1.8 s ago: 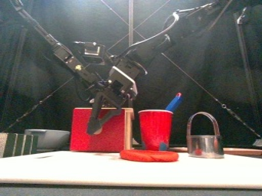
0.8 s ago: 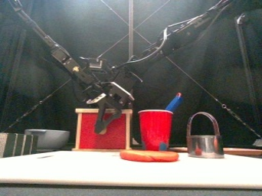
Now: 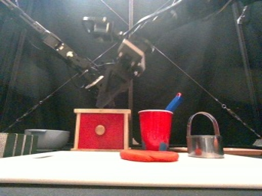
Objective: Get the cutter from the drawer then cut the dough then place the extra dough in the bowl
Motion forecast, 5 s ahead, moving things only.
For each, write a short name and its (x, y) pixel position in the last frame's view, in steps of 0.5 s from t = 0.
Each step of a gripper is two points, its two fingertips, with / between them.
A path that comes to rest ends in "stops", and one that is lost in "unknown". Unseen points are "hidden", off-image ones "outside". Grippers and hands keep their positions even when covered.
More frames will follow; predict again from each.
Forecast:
round metal cutter with handle: (205, 138) (205, 138) (205, 138) (205, 138) (203, 135) (182, 132) (160, 129) (148, 128) (149, 129) stops
robot's left gripper: (111, 102)/(115, 103) (105, 75)/(109, 71) (98, 50)/(95, 37) (95, 57)/(91, 43) (99, 73)/(90, 59) (95, 81)/(83, 70) (92, 86)/(80, 75) (92, 86)/(80, 75) (92, 85)/(80, 75) (94, 84)/(83, 73) (106, 74)/(98, 61)
robot's right gripper: (95, 96)/(97, 98) (160, 92)/(156, 97) (199, 103)/(186, 108) (201, 117)/(188, 118) (195, 112)/(189, 114) (158, 93)/(156, 97) (141, 100)/(140, 104) (143, 103)/(142, 106) (146, 105)/(143, 109) (141, 95)/(136, 101) (152, 57)/(145, 72)

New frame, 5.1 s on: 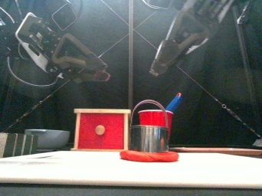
round metal cutter with handle: (149, 131) (149, 131) (149, 131) (149, 131) (149, 131) (149, 131) (149, 131) (149, 131) (148, 132) (147, 134) (147, 136)
robot's left gripper: (110, 73)/(102, 60) (117, 73)/(112, 60) (129, 86)/(125, 75) (133, 95)/(130, 87) (137, 105)/(136, 98) (139, 111)/(140, 105) (139, 111)/(140, 106) (139, 114)/(140, 110) (138, 119)/(138, 116) (134, 133)/(134, 133) (135, 138)/(135, 138)
robot's right gripper: (160, 53)/(150, 70) (185, 66)/(168, 81) (171, 88)/(160, 98) (175, 90)/(165, 101) (167, 99)/(159, 106) (163, 108)/(155, 114) (161, 115)/(155, 121) (160, 116)/(157, 118) (160, 118)/(158, 120) (158, 129)/(156, 130) (163, 142)/(161, 143)

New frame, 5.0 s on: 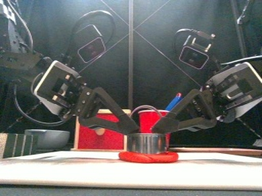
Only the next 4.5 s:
robot's left gripper: (135, 137)/(135, 138) (133, 142)/(133, 144) (133, 143)/(133, 145) (139, 129)/(140, 129) (143, 103)/(144, 96) (138, 82)/(136, 70) (125, 90)/(122, 82) (126, 114)/(123, 114) (127, 130)/(125, 133) (126, 141)/(124, 145)
robot's right gripper: (163, 142)/(161, 142) (162, 146)/(160, 146) (163, 148)/(161, 148) (162, 133)/(159, 135) (156, 116)/(151, 123) (148, 107)/(144, 115) (152, 99)/(145, 111) (145, 99)/(139, 109) (143, 107)/(137, 114) (141, 110)/(135, 117)

